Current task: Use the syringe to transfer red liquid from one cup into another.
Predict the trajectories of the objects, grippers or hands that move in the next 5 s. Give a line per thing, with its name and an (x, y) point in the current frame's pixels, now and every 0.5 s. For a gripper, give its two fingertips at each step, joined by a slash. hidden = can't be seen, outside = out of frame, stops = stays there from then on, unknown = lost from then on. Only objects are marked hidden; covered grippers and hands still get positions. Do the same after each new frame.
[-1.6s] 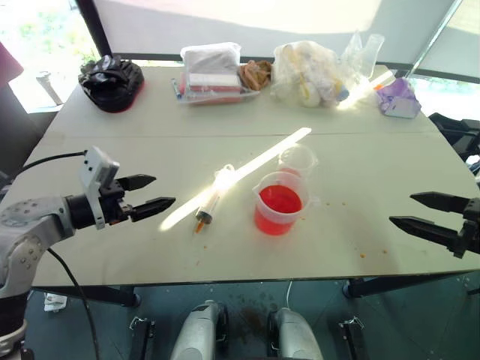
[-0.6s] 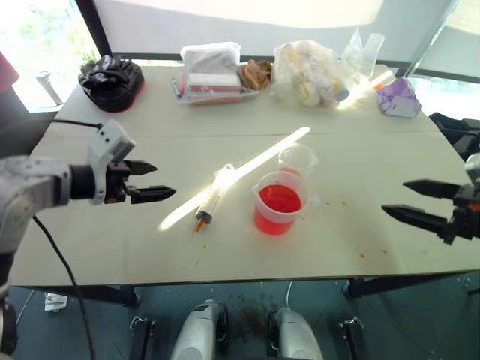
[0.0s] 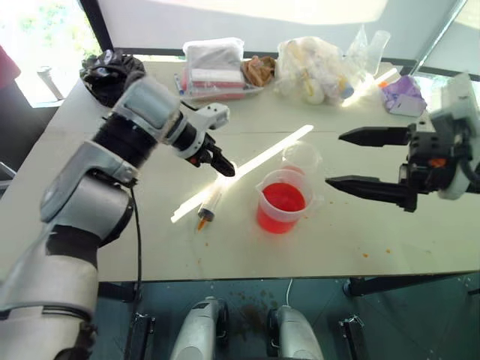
clear syringe with orange tip: (215, 196) (232, 157) (249, 119) (314, 95) (322, 112) (316, 116) (318, 122) (316, 123) (313, 144) (311, 147) (308, 150)
left gripper: (234, 175)/(229, 167) (249, 144)/(241, 134) (264, 113)/(253, 101) (337, 94)/(314, 76) (346, 111)/(321, 90) (336, 117)/(313, 98) (339, 124)/(315, 104) (336, 124)/(314, 106) (335, 143)/(311, 125) (330, 147)/(307, 130) (325, 151)/(304, 134)
right gripper: (325, 180)/(338, 137) (340, 158)/(363, 120) (355, 136)/(389, 103) (373, 36)/(426, 2) (355, 54)/(405, 10) (360, 60)/(409, 17) (355, 65)/(404, 23) (347, 86)/(392, 47) (339, 96)/(378, 56) (337, 98)/(362, 70) (334, 101)/(346, 83)

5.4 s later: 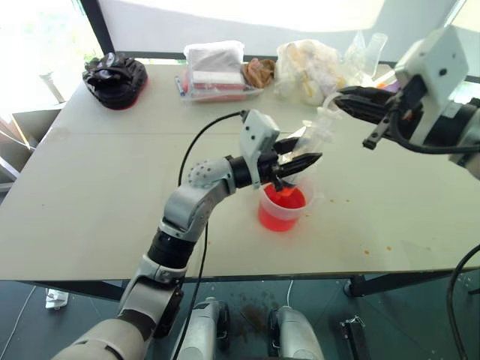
clear syringe with orange tip: (306, 151) (318, 108) (331, 65) (343, 80) (337, 101) (329, 103) (329, 110) (333, 95) (337, 77) (255, 90) (222, 180)
left gripper: (323, 154)/(301, 137) (339, 105)/(313, 92) (355, 57)/(325, 47) (362, 80)/(335, 69) (354, 101)/(331, 89) (345, 104)/(323, 92) (347, 109)/(325, 97) (351, 91)/(327, 80) (355, 72)/(329, 63) (272, 67)/(254, 63) (230, 161)/(224, 159)
right gripper: (333, 101)/(337, 91) (370, 79)/(393, 56) (406, 57)/(450, 21) (397, 40)/(448, 2) (366, 47)/(415, 8) (354, 53)/(357, 42) (353, 65)/(355, 55) (347, 69)/(369, 46) (340, 74)/(385, 36) (377, 126)/(414, 98) (353, 198)/(375, 167)

